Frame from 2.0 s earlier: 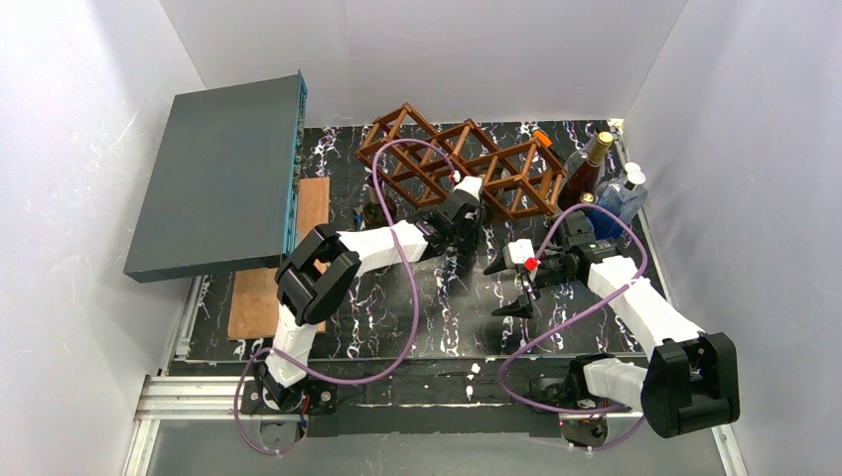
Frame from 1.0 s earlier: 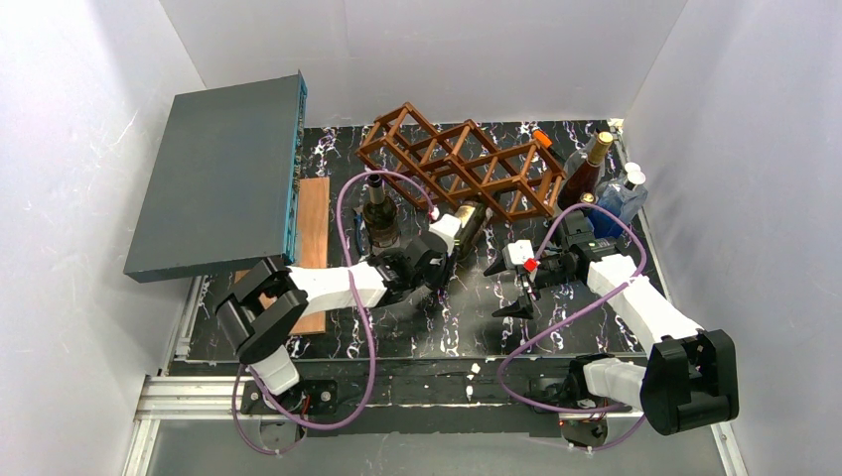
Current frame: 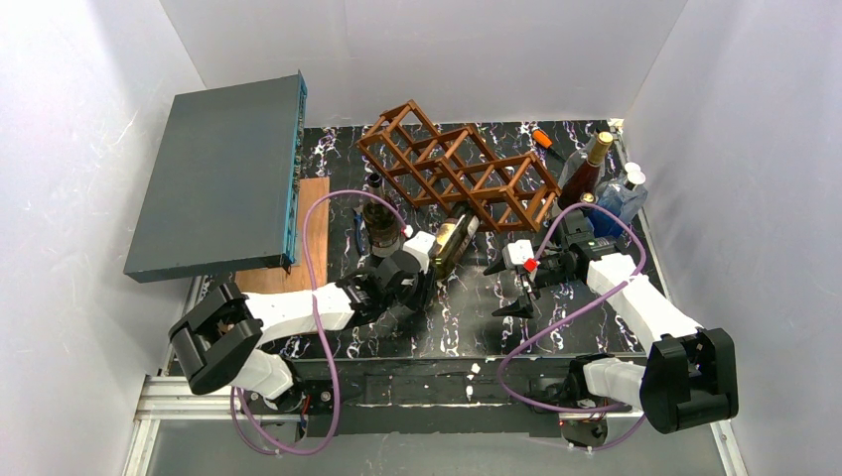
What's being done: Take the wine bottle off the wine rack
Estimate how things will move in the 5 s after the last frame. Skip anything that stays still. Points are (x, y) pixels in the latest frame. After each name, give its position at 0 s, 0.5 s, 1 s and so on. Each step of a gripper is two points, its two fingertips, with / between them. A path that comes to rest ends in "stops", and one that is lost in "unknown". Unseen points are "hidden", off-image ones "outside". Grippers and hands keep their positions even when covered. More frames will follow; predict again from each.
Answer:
dark green wine bottle: (451, 245) (450, 246) (446, 252) (439, 268) (446, 278) (456, 294) (455, 302) (456, 304) (457, 306) (463, 305) (470, 293)
robot's left gripper: (428, 286)/(436, 290) (426, 290)/(433, 294) (422, 296)/(430, 300) (412, 313)/(419, 317) (420, 319)/(427, 323) (429, 328)/(437, 331) (434, 328)/(442, 331) (437, 327)/(444, 329) (435, 316)/(457, 321) (426, 293)/(451, 303) (421, 261)/(442, 281)
robot's right gripper: (492, 314)/(484, 275) (492, 314)/(484, 275) (492, 314)/(484, 275) (493, 317)/(485, 278) (489, 306)/(479, 265) (473, 306)/(458, 267) (468, 316)/(454, 279) (465, 317)/(453, 283) (466, 322)/(453, 289) (471, 321)/(459, 287) (472, 312)/(464, 279)

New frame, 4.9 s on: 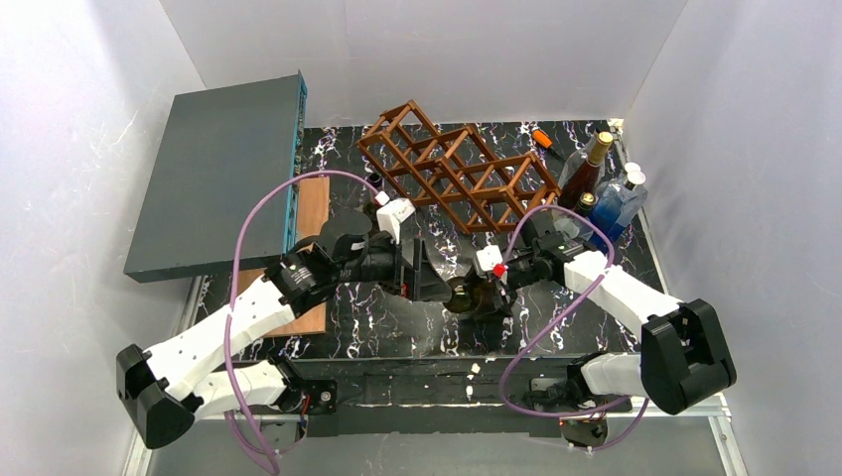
dark green wine bottle: (470, 296) (473, 283) (478, 279) (474, 278) (463, 278) (438, 272) (426, 254) (423, 246) stops
robot's left gripper: (427, 278)/(450, 291) (425, 246)/(446, 272) (448, 250)/(465, 271) (455, 248)/(460, 254) (449, 254)/(455, 261) (434, 232)/(441, 239) (424, 211)/(432, 217) (413, 196)/(447, 218) (401, 197)/(435, 220) (343, 166)/(382, 182) (323, 166)/(363, 181)
robot's right gripper: (472, 317)/(463, 283) (469, 305)/(463, 272) (468, 299)/(462, 267) (468, 299)/(463, 268) (470, 295)/(466, 259) (480, 295)/(478, 257) (484, 295)/(481, 258) (487, 297)/(484, 260) (506, 308)/(499, 267) (525, 229)/(549, 191) (559, 163)/(604, 142)

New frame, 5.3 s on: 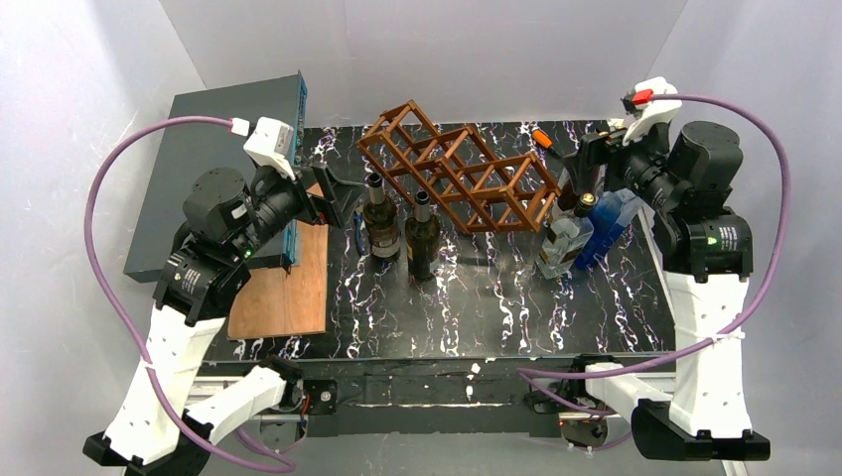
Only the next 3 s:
robot's left gripper: (320, 167)/(361, 182) (319, 172)/(359, 188) (318, 177)/(357, 192) (337, 177)/(371, 195) (335, 182)/(369, 203) stops
robot's right gripper: (566, 156)/(614, 141) (577, 149)/(627, 142) (570, 151)/(618, 140) (566, 154)/(612, 140) (552, 167)/(592, 145) (554, 166)/(595, 144) (558, 163)/(600, 142)

